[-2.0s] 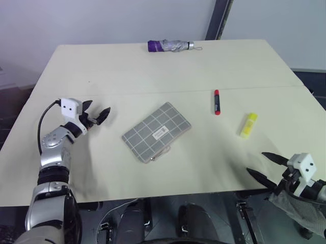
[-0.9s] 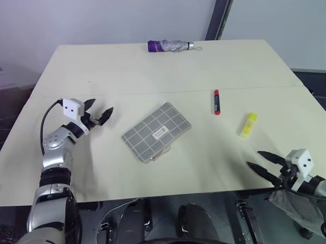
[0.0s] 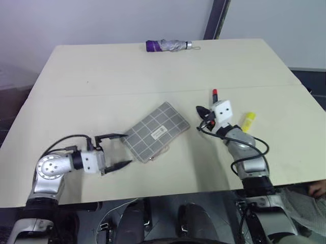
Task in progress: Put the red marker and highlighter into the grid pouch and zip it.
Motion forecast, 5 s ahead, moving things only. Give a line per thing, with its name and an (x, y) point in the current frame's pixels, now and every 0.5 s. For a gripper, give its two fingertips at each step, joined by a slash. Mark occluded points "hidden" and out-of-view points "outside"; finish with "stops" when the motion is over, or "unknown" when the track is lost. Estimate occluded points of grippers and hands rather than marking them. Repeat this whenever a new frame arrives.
gray grid pouch: (156, 132) (156, 132) (156, 126) (157, 120) (161, 115) (164, 111) (166, 110) (170, 111) (170, 111) (171, 112) (175, 111)
yellow highlighter: (248, 125) (248, 125) (248, 125) (248, 125) (248, 125) (248, 125) (248, 125) (248, 125) (247, 124) (254, 108) (215, 106)
left gripper: (128, 135)/(132, 161) (145, 138)/(144, 163) (151, 141)/(149, 149) (148, 133)/(148, 137) (144, 120)/(145, 125) (141, 111)/(144, 115) (144, 114)/(146, 117) (147, 114)/(149, 118) (148, 116)/(150, 119) (150, 117)/(152, 120) (153, 114)/(155, 118)
right gripper: (196, 107)/(198, 106) (188, 113)/(190, 112) (189, 115)/(190, 114) (191, 115)/(193, 113) (193, 115)/(195, 113) (197, 116)/(204, 111) (232, 123)/(257, 118) (242, 123)/(259, 124) (235, 126)/(252, 128) (247, 114)/(260, 116) (215, 118)/(226, 112)

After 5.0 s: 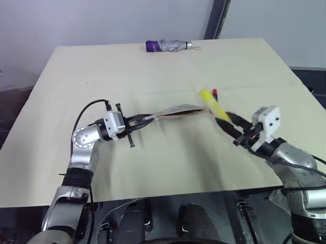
gray grid pouch: (175, 111) (175, 111) (173, 120) (177, 127) (175, 122) (170, 118) (169, 117) (169, 117) (172, 117) (173, 118) (176, 125)
yellow highlighter: (215, 106) (205, 122) (204, 128) (187, 132) (182, 120) hidden hidden hidden hidden hidden hidden
red and black marker: (216, 102) (216, 102) (216, 102) (216, 102) (216, 102) (216, 102) (216, 102) (215, 100) (209, 117) (201, 127) (190, 129)
left gripper: (153, 114)/(155, 118) (153, 116)/(155, 120) (159, 128)/(158, 132) (164, 133)/(162, 137) (159, 124)/(158, 129) (154, 126)/(155, 130) (154, 126)/(155, 130) (155, 128)/(155, 132) (158, 126)/(158, 131) (160, 127)/(160, 131) (163, 131)/(162, 135)
right gripper: (215, 118)/(226, 112) (207, 132)/(215, 125) (207, 136)/(213, 128) (183, 136)/(189, 127) (188, 141)/(197, 117) (226, 106)/(230, 108) (211, 103)/(221, 104) (212, 103)/(219, 101) (209, 121)/(214, 117) (202, 132)/(207, 125) (187, 137)/(193, 124)

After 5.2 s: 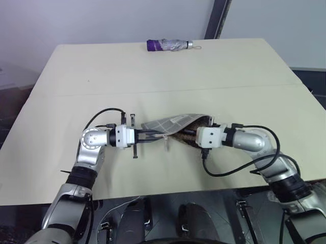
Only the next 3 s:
gray grid pouch: (178, 128) (181, 125) (186, 120) (184, 121) (184, 123) (183, 126) (183, 128)
red and black marker: (185, 131) (184, 124) hidden hidden hidden hidden hidden
left gripper: (164, 133)/(163, 137) (166, 131)/(165, 135) (173, 128)/(172, 133) (172, 130)/(171, 134) (168, 131)/(168, 136) (153, 126)/(156, 137) (122, 118)/(133, 135)
right gripper: (181, 139)/(188, 124) (187, 147)/(199, 123) (168, 145)/(184, 133) (184, 140)/(193, 134) (210, 138)/(214, 135) (228, 145)/(237, 139) (240, 154)/(257, 142)

